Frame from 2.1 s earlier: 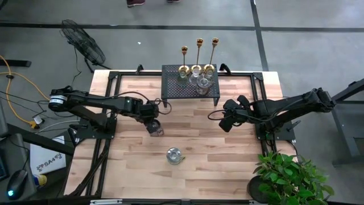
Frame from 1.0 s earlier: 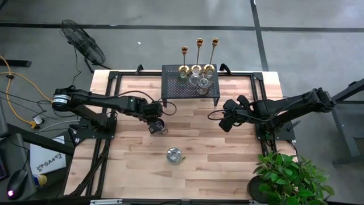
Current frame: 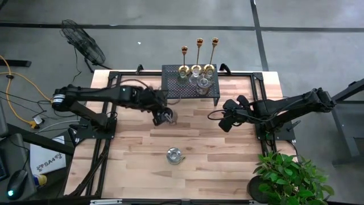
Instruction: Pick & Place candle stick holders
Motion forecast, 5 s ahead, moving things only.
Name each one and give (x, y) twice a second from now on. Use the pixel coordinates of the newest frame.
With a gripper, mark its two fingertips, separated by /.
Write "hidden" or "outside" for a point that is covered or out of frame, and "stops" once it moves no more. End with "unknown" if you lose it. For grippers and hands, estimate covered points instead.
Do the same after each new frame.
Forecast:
clear glass jar with pink label: (169, 117) (170, 97) (174, 91) (181, 90) (183, 88) stops
robot's left gripper: (164, 107)/(164, 107) (163, 86)/(163, 86) (171, 82)/(171, 82) (177, 80)/(177, 80) (179, 78)/(179, 78) (180, 75)/(180, 75) (179, 75)/(181, 77) (178, 73)/(180, 75) (169, 75)/(170, 77) (168, 90)/(168, 90) (165, 93)/(165, 93)

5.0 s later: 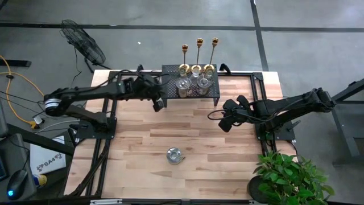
robot's left gripper: (165, 93)/(165, 93) (170, 94)/(170, 94) (174, 94)/(174, 94) (177, 93)/(177, 93) (178, 92)/(178, 92) (179, 91)/(179, 91) (179, 90)/(179, 90) (179, 90)/(179, 90) (174, 94)/(174, 94) (170, 109)/(170, 109) (168, 121)/(168, 121)

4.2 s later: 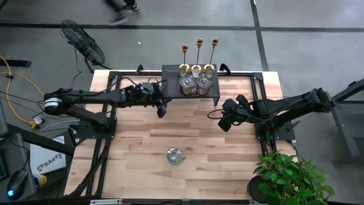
clear glass jar with yellow label: (175, 156) (175, 156) (175, 156) (175, 156) (175, 156) (175, 156) (175, 156) (175, 156) (173, 155) (170, 152) (167, 146)
robot's left gripper: (172, 99)/(172, 99) (168, 116)/(168, 116) (168, 121)/(168, 121) (169, 127)/(169, 127) (168, 134)/(168, 134) (170, 139)/(170, 139) (170, 141)/(170, 141) (171, 144)/(173, 148) (170, 147)/(172, 151) (165, 142)/(167, 146) (159, 135)/(162, 138)

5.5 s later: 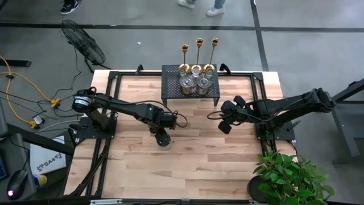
clear glass jar with yellow label: (164, 142) (164, 141) (164, 140) (164, 140) (165, 140) (165, 140) (165, 140) (165, 140) (166, 138) (167, 133) (167, 117)
robot's left gripper: (157, 131)/(160, 134) (158, 129)/(160, 133) (158, 130)/(160, 133) (160, 131)/(160, 132) (160, 131)/(160, 132) (159, 131)/(160, 132) (159, 132)/(159, 132) (160, 132)/(160, 132) (162, 130)/(162, 130) (163, 126)/(163, 126) (163, 108)/(163, 108)

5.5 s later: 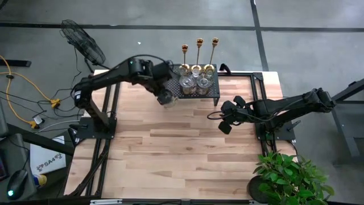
clear glass jar with yellow label: (168, 99) (169, 89) (171, 87) (172, 85) stops
robot's left gripper: (161, 91)/(161, 91) (162, 81)/(162, 82) (164, 79)/(164, 79) (167, 76)/(167, 76) (169, 75)/(169, 75) (166, 73)/(168, 76) (164, 69)/(167, 73) (166, 79)/(169, 84) (161, 104)/(163, 109) (154, 111)/(155, 116) (152, 111)/(152, 116)
robot's right gripper: (220, 115)/(221, 112) (220, 115)/(221, 112) (220, 115)/(221, 112) (220, 115)/(221, 112) (220, 115)/(221, 112) (220, 115)/(221, 112) (220, 115)/(221, 112) (220, 115)/(222, 113) (214, 131)/(215, 128) (220, 122)/(219, 119) (222, 117)/(221, 114)

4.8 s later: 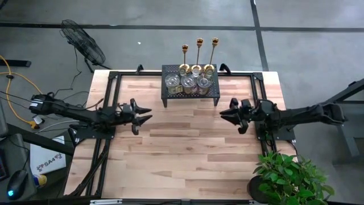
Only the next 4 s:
robot's left gripper: (152, 111)/(153, 116) (151, 109)/(152, 114) (151, 106)/(152, 111) (152, 109)/(153, 114) (153, 113)/(154, 118) (145, 114)/(146, 119) (143, 111)/(143, 116) stops
robot's right gripper: (220, 116)/(220, 114) (223, 118)/(221, 116) (221, 115)/(220, 113) (220, 115)/(220, 112) (220, 115)/(220, 112) (220, 115)/(220, 112) (223, 114)/(222, 112) (233, 111)/(232, 108) (236, 111)/(235, 108)

